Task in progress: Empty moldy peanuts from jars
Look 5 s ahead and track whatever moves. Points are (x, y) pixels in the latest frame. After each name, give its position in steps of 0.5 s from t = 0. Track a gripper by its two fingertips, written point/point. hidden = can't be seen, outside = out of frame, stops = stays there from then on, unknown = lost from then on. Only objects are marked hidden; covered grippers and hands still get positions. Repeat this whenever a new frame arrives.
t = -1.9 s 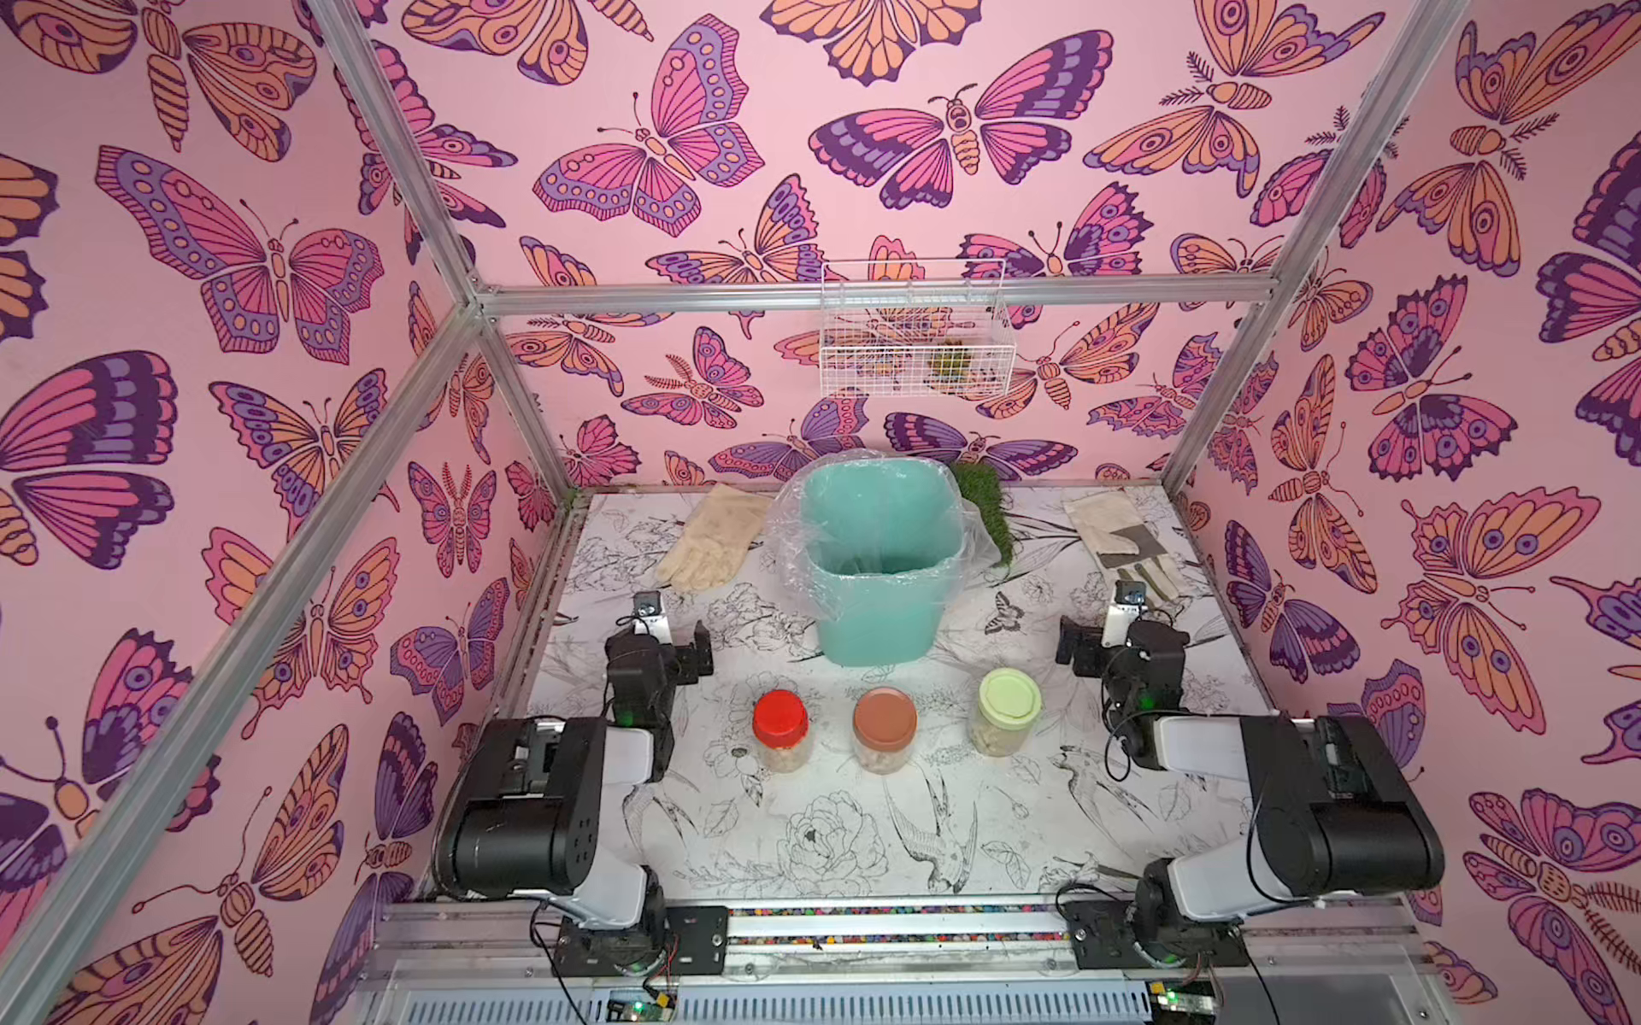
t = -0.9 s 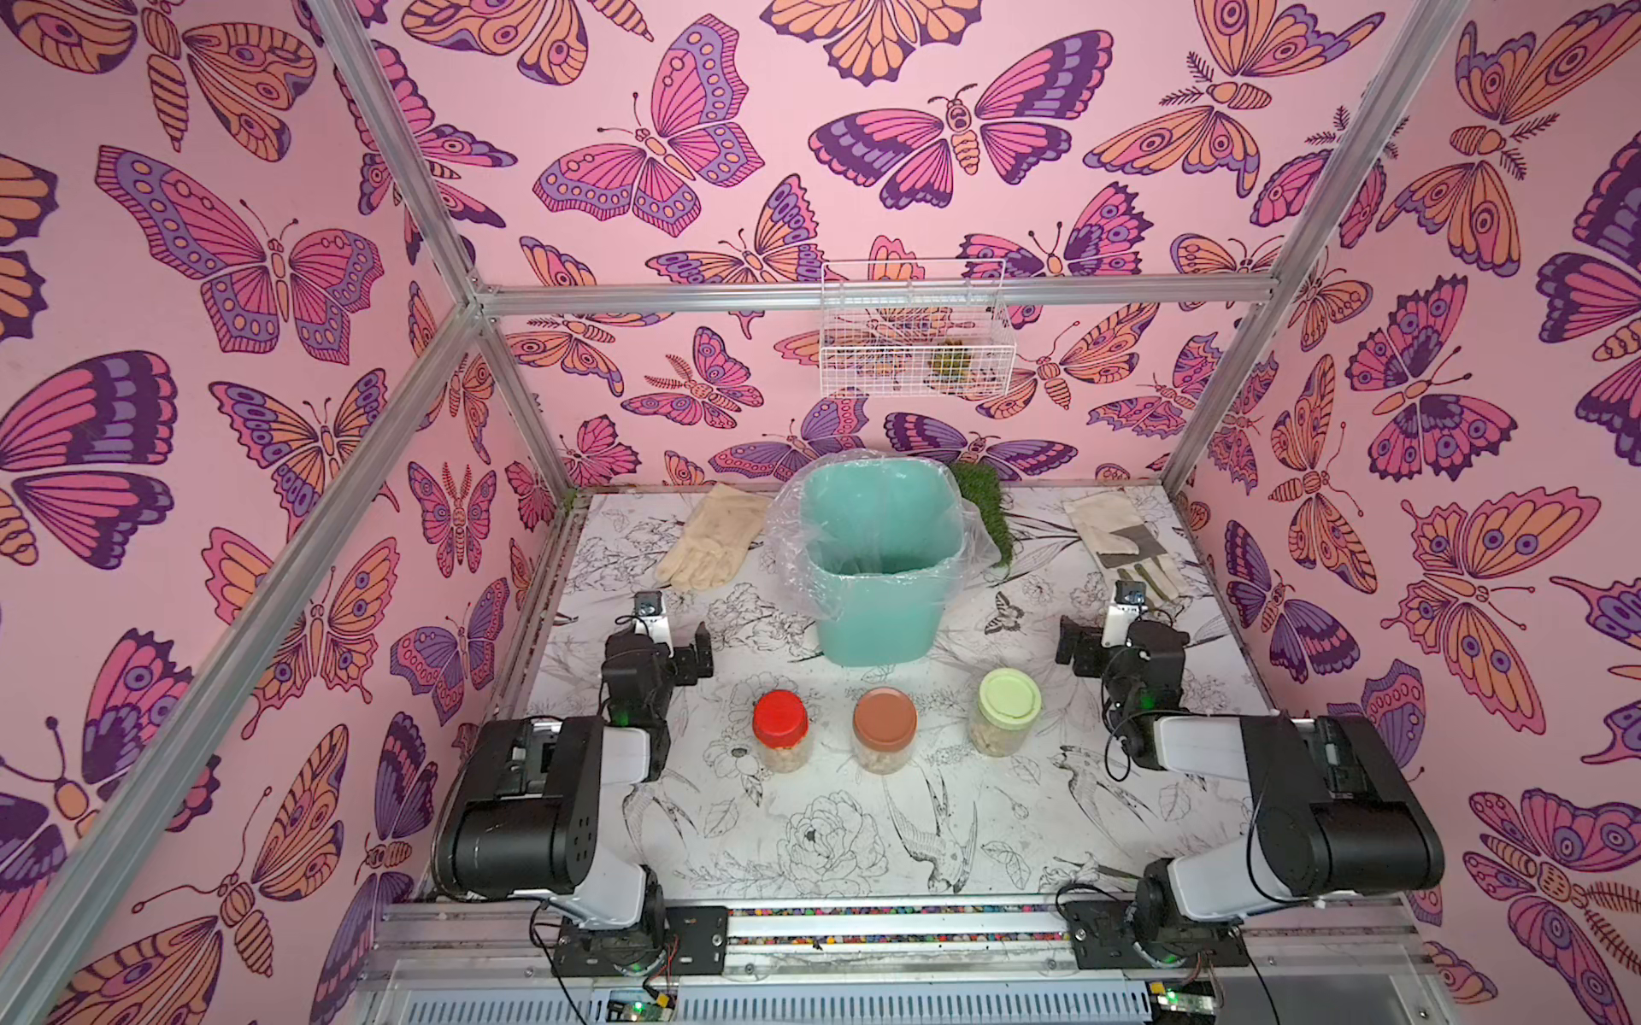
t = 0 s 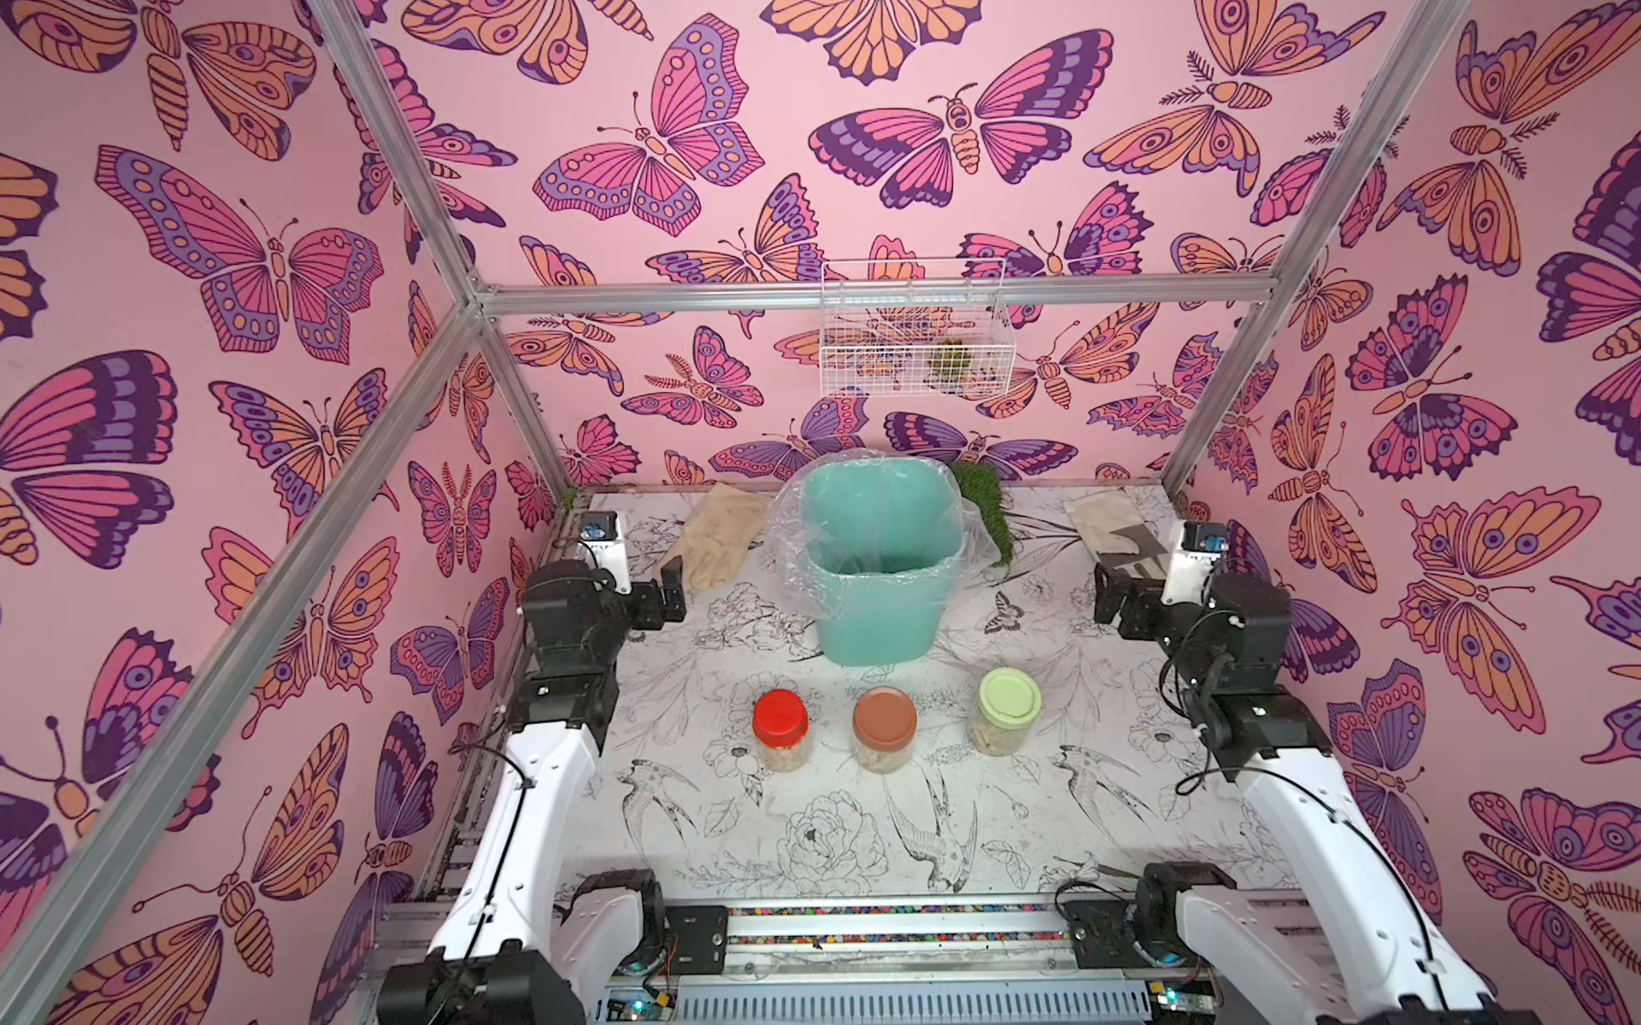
clear jar of peanuts: (782, 735) (782, 735) (782, 735) (782, 735) (782, 735) (782, 735) (781, 726) (796, 682) (858, 648) (885, 621) (859, 605)
red jar lid: (779, 715) (779, 715) (779, 715) (779, 715) (779, 715) (779, 715) (780, 705) (802, 656) (878, 616) (913, 585) (888, 569)
robot's left gripper: (606, 561)/(678, 561) (614, 582)/(681, 573) (608, 601)/(671, 584) (608, 622)/(668, 599) (610, 626)/(670, 603) (610, 625)/(669, 603) (620, 624)/(678, 603) (647, 581)/(697, 572) (696, 555)/(735, 563) (732, 560)/(772, 594) (768, 573)/(804, 621)
robot's right gripper: (1098, 567)/(1170, 572) (981, 623)/(1034, 577) (850, 729)/(881, 656) (777, 751)/(809, 685) (758, 744)/(794, 681) (764, 737)/(789, 696) (762, 736)/(787, 695) (791, 665)/(821, 624) (893, 603)/(921, 573) (902, 582)/(925, 560) (870, 545)/(894, 530)

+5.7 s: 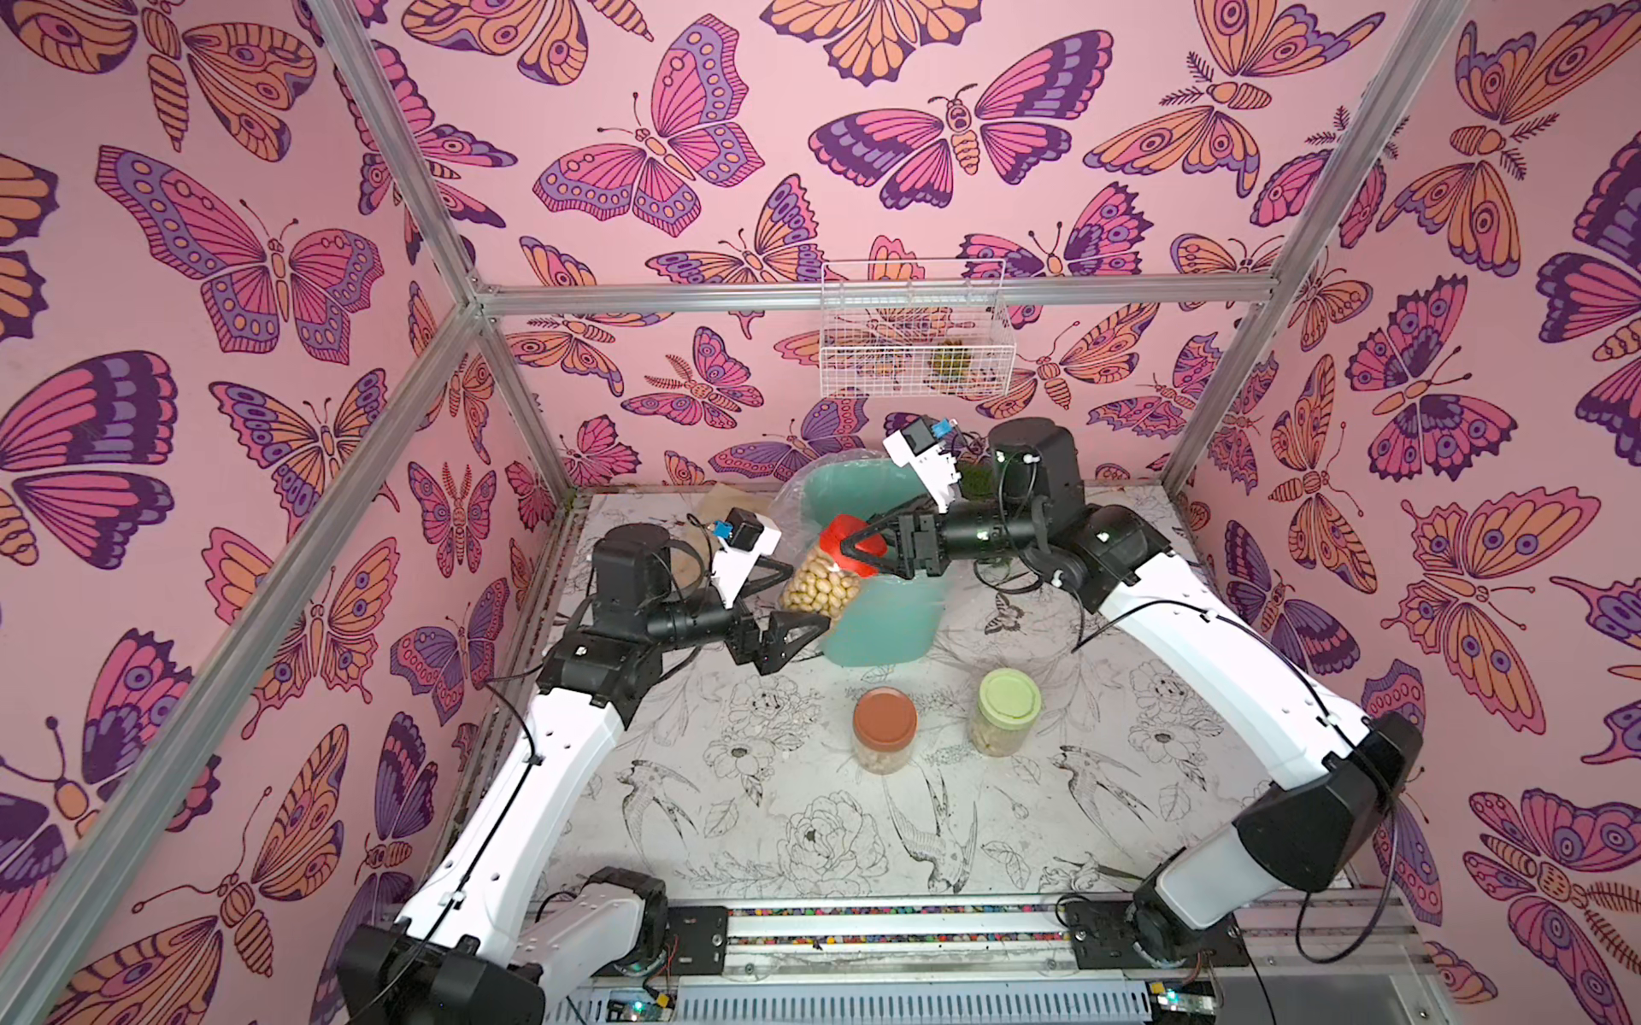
robot's left gripper: (793, 572)/(829, 622) (796, 573)/(832, 622) (804, 584)/(826, 613) (806, 586)/(833, 622) (794, 579)/(832, 627) (797, 578)/(834, 622) (807, 584)/(834, 619) (807, 585)/(835, 619) (820, 599)/(839, 638) (810, 598)/(832, 633) (805, 594)/(830, 628)

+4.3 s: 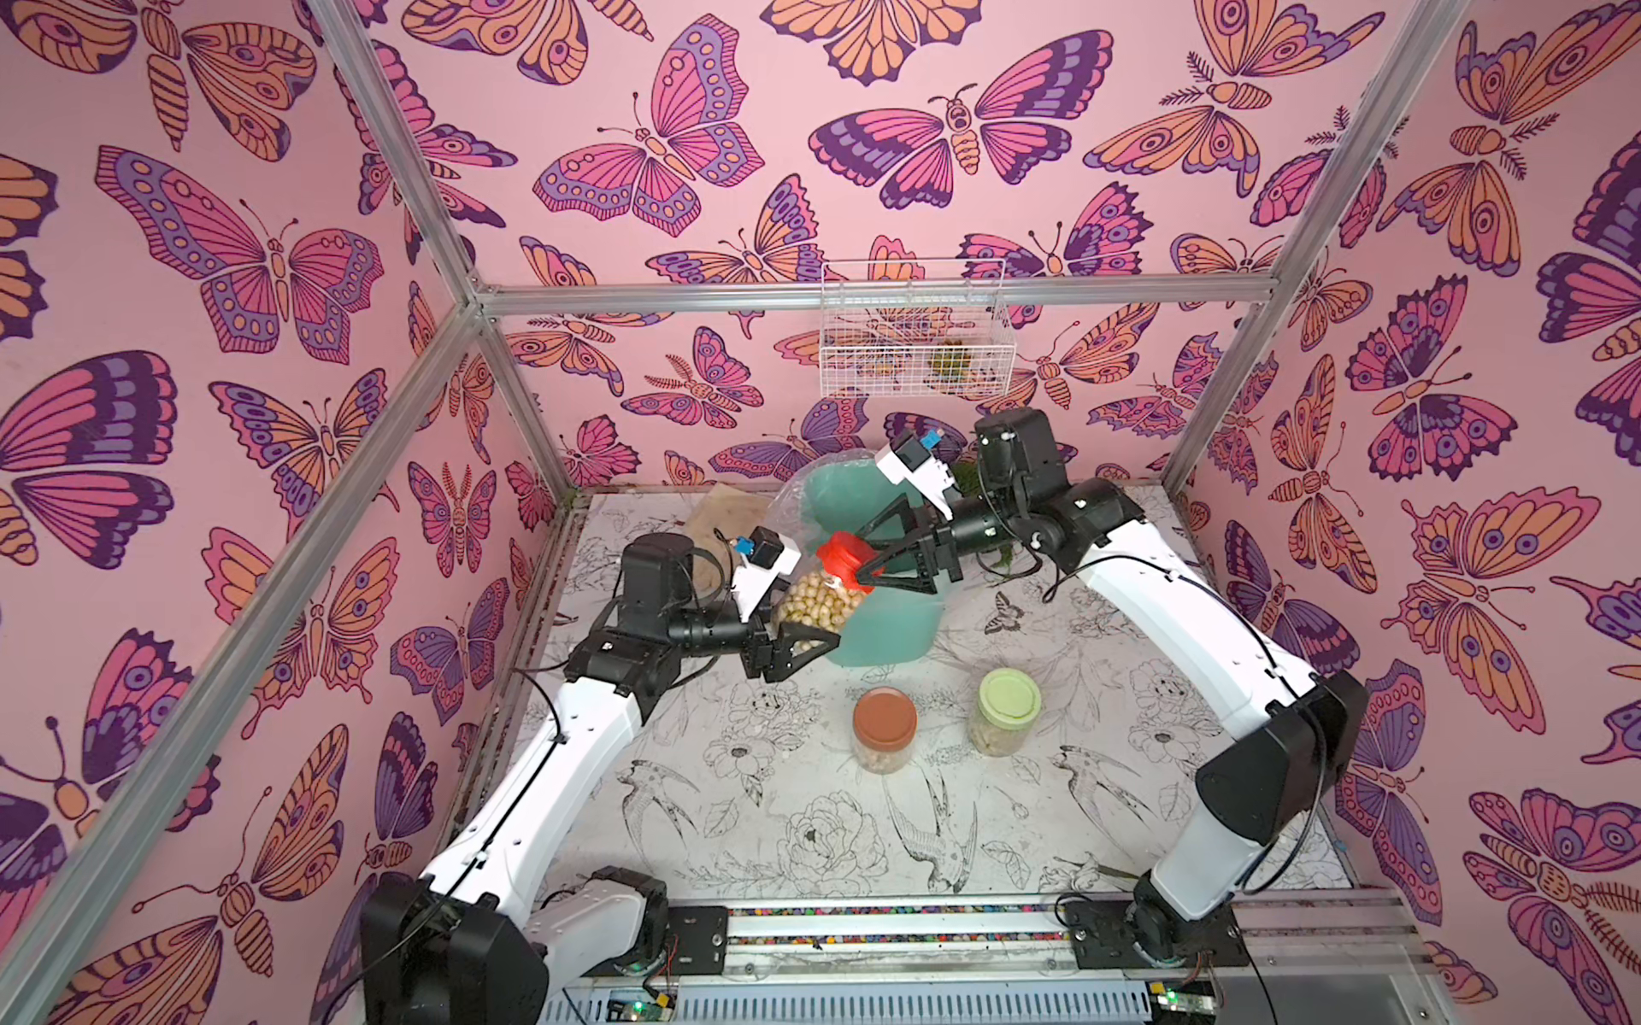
robot's right gripper: (856, 576)/(852, 545) (852, 538)/(878, 518) (836, 556)/(884, 550) (824, 544)/(863, 544) (830, 544)/(857, 543) (857, 556)/(865, 537) (859, 544)/(865, 516) (850, 526)/(883, 531) (826, 538)/(858, 550) (830, 541)/(852, 547) (857, 569)/(858, 543)

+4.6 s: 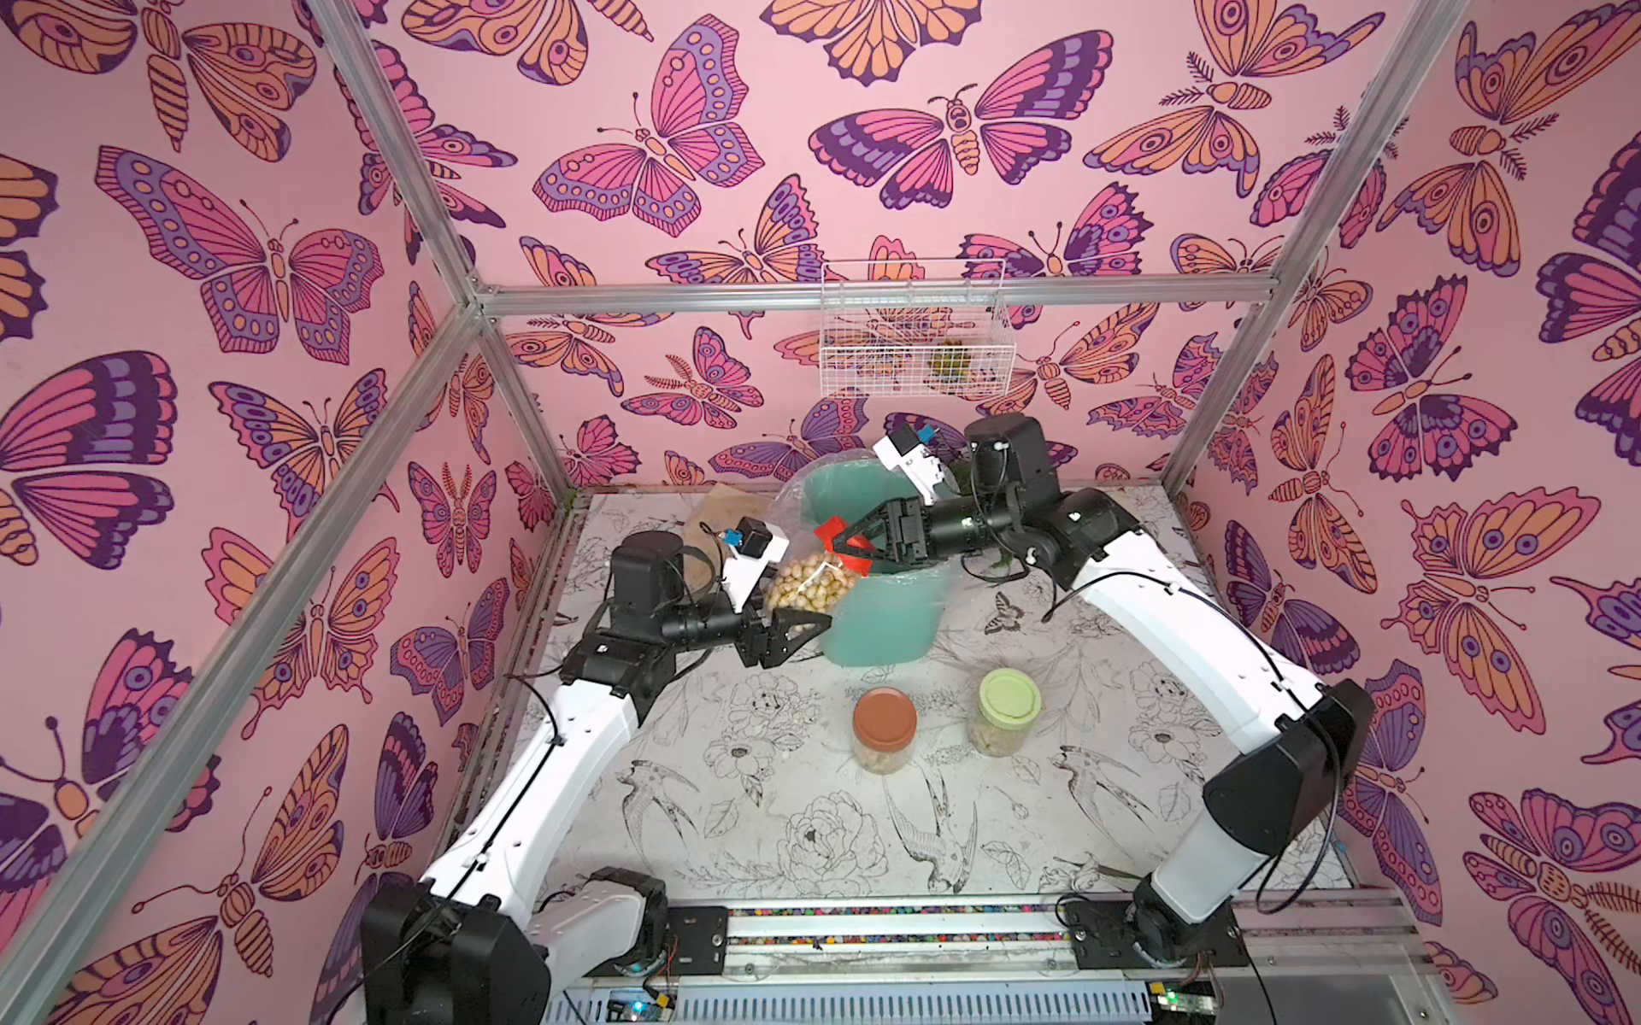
robot's right gripper: (835, 544)/(854, 545) (857, 569)/(858, 542) (858, 524)/(877, 502) (846, 541)/(888, 546) (835, 547)/(867, 556) (847, 551)/(866, 551) (855, 567)/(862, 538) (845, 532)/(867, 517) (848, 534)/(886, 549) (838, 546)/(870, 560) (843, 548)/(864, 554)

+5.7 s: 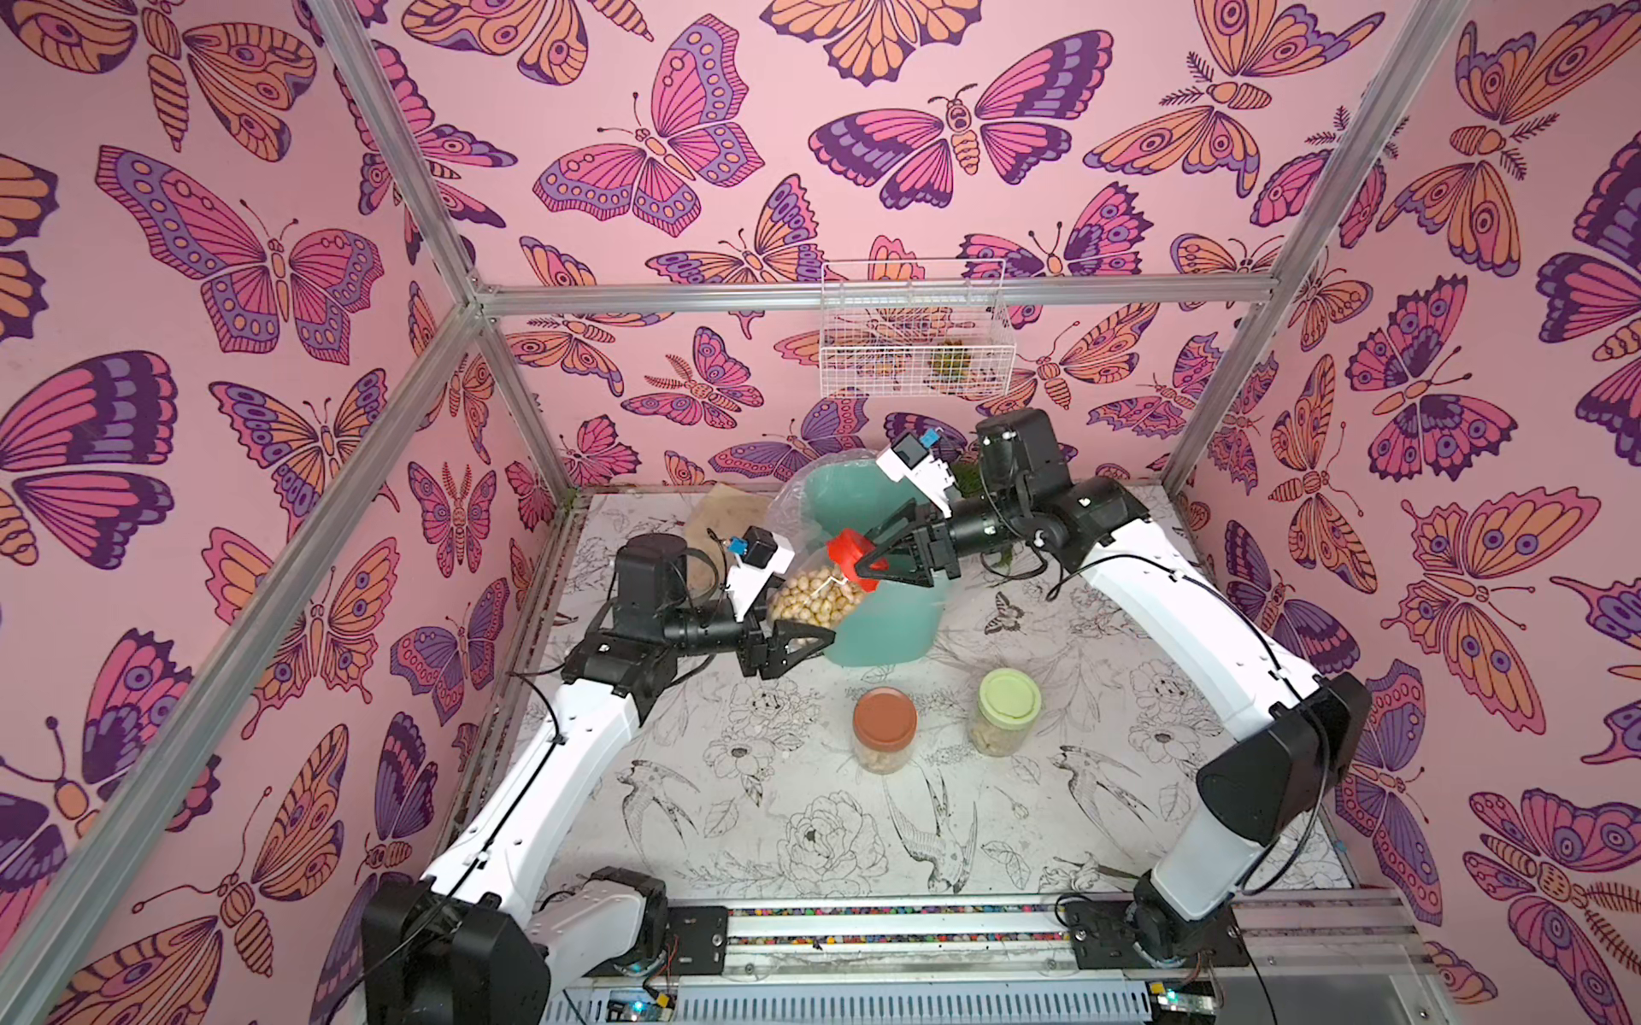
robot's right gripper: (856, 569)/(860, 546) (848, 550)/(865, 533) (847, 538)/(888, 553) (841, 542)/(878, 561) (840, 547)/(869, 562) (852, 542)/(858, 543) (855, 528)/(882, 531) (847, 546)/(875, 564) (844, 541)/(864, 552) (859, 569)/(868, 552) (851, 559)/(866, 535)

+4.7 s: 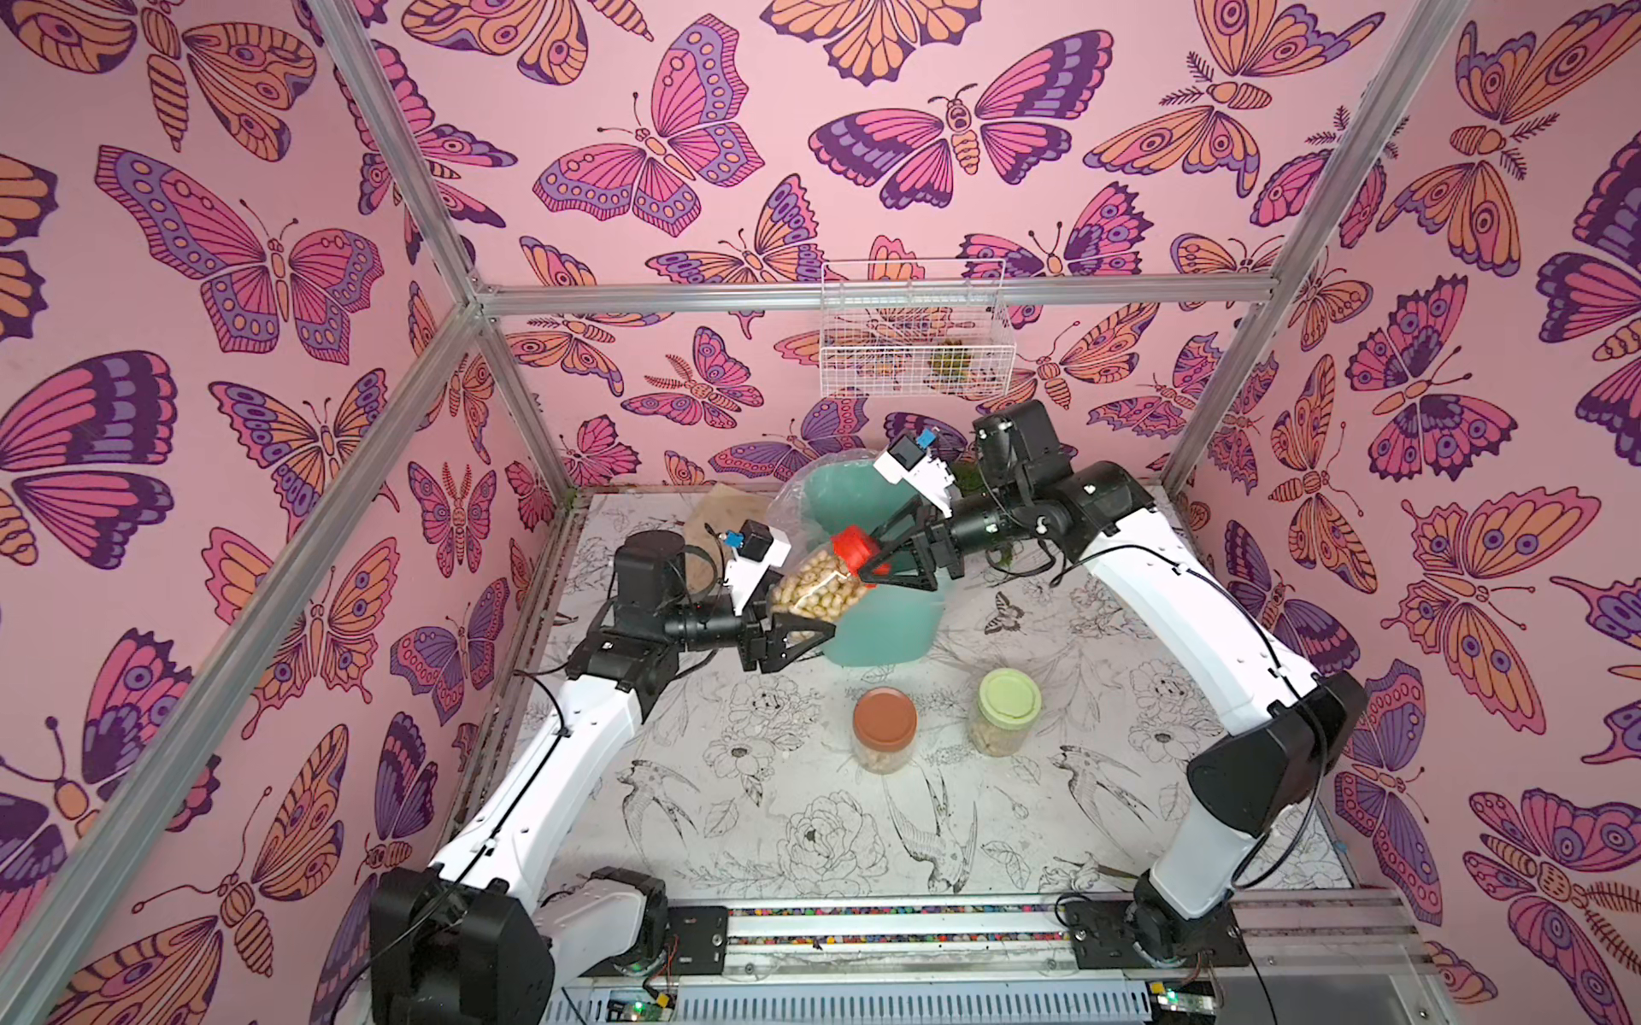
clear jar of peanuts: (820, 584) (823, 584) (823, 584) (825, 582) (828, 582) (809, 563) (756, 527) (714, 523) (688, 520) stops
red jar lid: (859, 553) (859, 558) (859, 557) (863, 554) (876, 546) (894, 558) (868, 665) (811, 747) (775, 800) stops
robot's left gripper: (817, 595)/(834, 629) (815, 597)/(833, 629) (814, 596)/(832, 627) (815, 595)/(833, 627) (818, 598)/(835, 630) (805, 584)/(825, 613) (741, 540)/(772, 560) (686, 535)/(725, 546) (673, 544)/(714, 552) stops
robot's right gripper: (859, 574)/(867, 545) (847, 544)/(876, 539) (843, 543)/(871, 554) (853, 547)/(868, 546) (880, 553)/(884, 527) (911, 547)/(917, 511) (854, 715)/(863, 660) (797, 801)/(801, 748) (772, 818)/(775, 767) (771, 818)/(775, 769) (766, 824)/(777, 751)

